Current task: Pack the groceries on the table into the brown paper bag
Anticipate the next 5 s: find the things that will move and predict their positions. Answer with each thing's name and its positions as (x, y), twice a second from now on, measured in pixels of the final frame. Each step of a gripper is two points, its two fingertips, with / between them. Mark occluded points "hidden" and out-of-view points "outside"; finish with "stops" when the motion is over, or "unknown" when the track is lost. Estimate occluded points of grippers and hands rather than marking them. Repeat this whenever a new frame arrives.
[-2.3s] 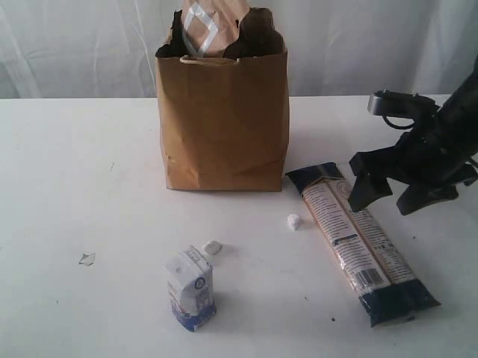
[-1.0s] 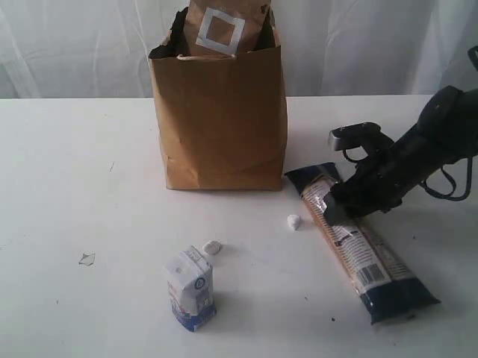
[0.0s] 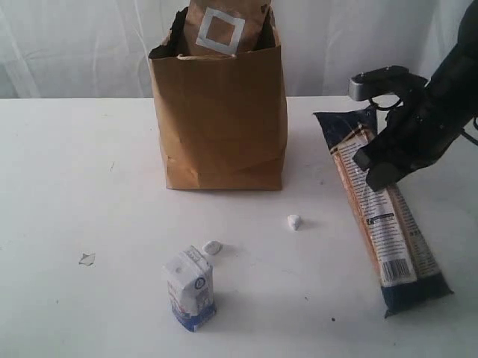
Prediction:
long spaghetti packet with dark blue ends: (381, 209) (407, 149) (386, 84) (297, 11) hidden hidden hidden hidden hidden hidden (209, 41)
robot's right gripper: (372, 184)/(381, 180) (394, 155)/(404, 151) (433, 17)/(445, 12) outside outside outside outside outside outside outside (189, 5)/outside

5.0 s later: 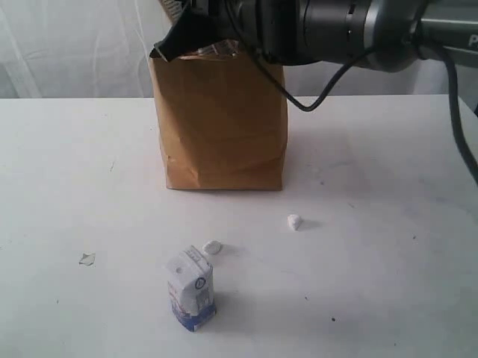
long spaghetti packet with dark blue ends: (209, 41) (207, 57) (205, 74) (205, 81) (205, 81) (205, 81) (205, 81) hidden (205, 81) stops
robot's right gripper: (189, 5)/outside (194, 22)/(203, 15) (200, 23)/(220, 6) (231, 23)/(264, 1) outside outside outside (33, 183)/(33, 183) (152, 331)/(160, 316) (136, 307)/(179, 244) (176, 288)/(218, 243)

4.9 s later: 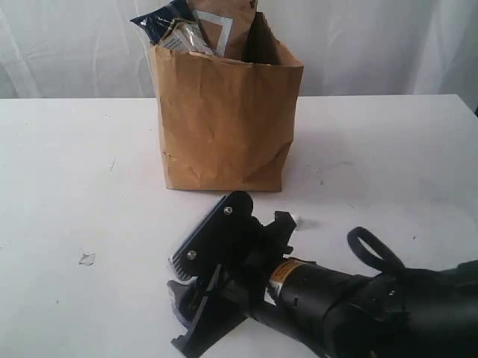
long spaghetti packet with dark blue ends: (205, 81) (205, 81) (205, 81) (205, 81) (205, 81) hidden (205, 81) (205, 81) (205, 83) (208, 94) (209, 101)
small white and blue carton: (190, 289) (190, 289) (189, 279) (181, 246) (167, 181) (127, 10) hidden (245, 22) (243, 36) hidden hidden
robot's right gripper: (175, 286)/(217, 237) (172, 283)/(211, 248) (175, 276)/(205, 249) (169, 257)/(201, 230) (149, 173)/(190, 148) outside outside (233, 23)/(265, 3) (230, 35)/(264, 13) (225, 17)/outside outside

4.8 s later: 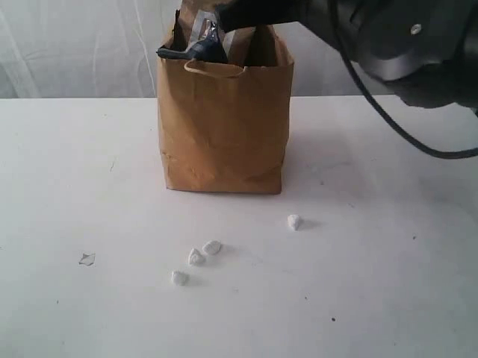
robot's right gripper: outside (437, 56)/(437, 55) (446, 162)/(446, 162) (316, 222)/(316, 222) (290, 268)/(290, 268) (303, 261)/(330, 236) (286, 238)/(315, 212) (291, 215)/(323, 197) (304, 227)/(333, 209) (294, 235)/(318, 222) (288, 225)/(306, 216)

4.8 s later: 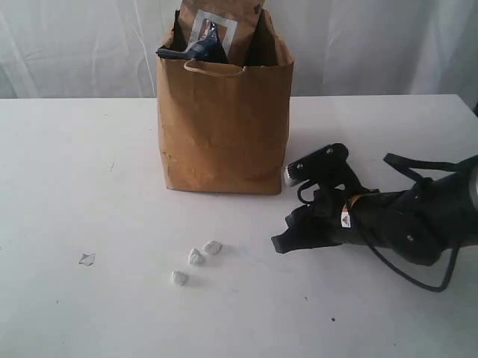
robot's right gripper: (290, 223)/(310, 213) (299, 215)/(300, 215) (346, 247)/(347, 246) (342, 247)/(342, 247) (335, 231)/(335, 231) (327, 213)/(345, 200) (312, 241)/(327, 204) (298, 211)/(326, 186) (288, 223)/(313, 195) (291, 224)/(308, 205) (302, 207)/(302, 207)

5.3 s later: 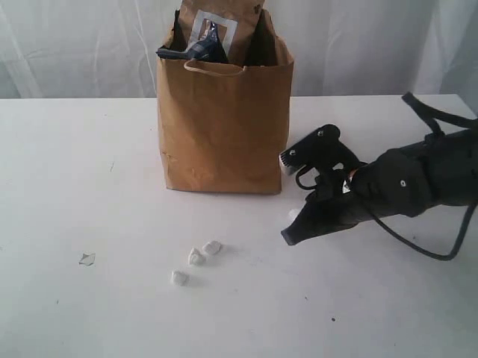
small white lump: (295, 216) hidden hidden (322, 225) (313, 212) hidden hidden hidden hidden hidden hidden
robot's right gripper: (311, 214)/(312, 213) (287, 218)/(311, 199) (288, 217)/(302, 206) (309, 207)/(314, 206) (311, 216)/(317, 215) (274, 159)/(278, 158) (276, 123)/(280, 122) outside outside (197, 18)/(201, 17) (219, 14)/(250, 3)

